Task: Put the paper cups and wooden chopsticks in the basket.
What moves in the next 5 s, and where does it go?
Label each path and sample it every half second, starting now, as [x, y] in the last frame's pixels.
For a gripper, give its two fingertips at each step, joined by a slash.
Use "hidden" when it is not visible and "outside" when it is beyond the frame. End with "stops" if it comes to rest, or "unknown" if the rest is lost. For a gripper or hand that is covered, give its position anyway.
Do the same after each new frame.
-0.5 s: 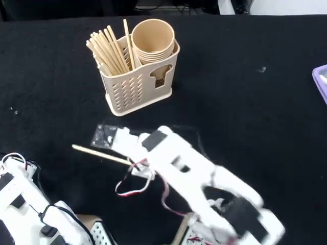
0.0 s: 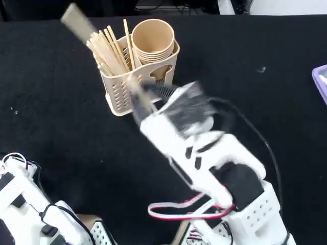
wooden chopstick: [113, 61] [116, 48] [119, 35] [121, 62] [121, 62] [117, 59] [124, 61] [138, 134] [150, 157] [153, 157] [154, 158]
right gripper: [130, 85]/[135, 82] [123, 62]/[128, 59] [116, 39]/[122, 37] [171, 42]/[210, 27] [120, 86]/[147, 73] [123, 86]/[138, 81] [138, 92]/[144, 89] [166, 153]/[170, 149] [172, 169]/[175, 165] [164, 165]/[168, 159] [154, 162]/[159, 153]

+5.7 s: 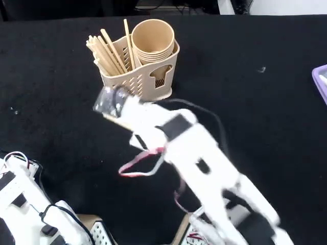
wooden chopstick: [147, 136] [121, 38] [116, 49] [116, 59] [117, 63] stops
left gripper: [33, 190]/[37, 188] [33, 190]/[37, 188] [33, 190]/[37, 188] [36, 187]/[40, 185] [47, 183]/[51, 181] [61, 180]/[65, 179] [71, 178]/[75, 177] [72, 179]/[76, 178] [75, 179]/[79, 178] [77, 179]/[81, 179] [79, 179]/[83, 179]
right gripper: [141, 135]/[144, 131] [117, 38]/[124, 35] [107, 37]/[120, 27] [157, 60]/[169, 53] [198, 97]/[205, 94] [202, 129]/[208, 127] [205, 155]/[210, 154] [204, 160]/[208, 159] stops

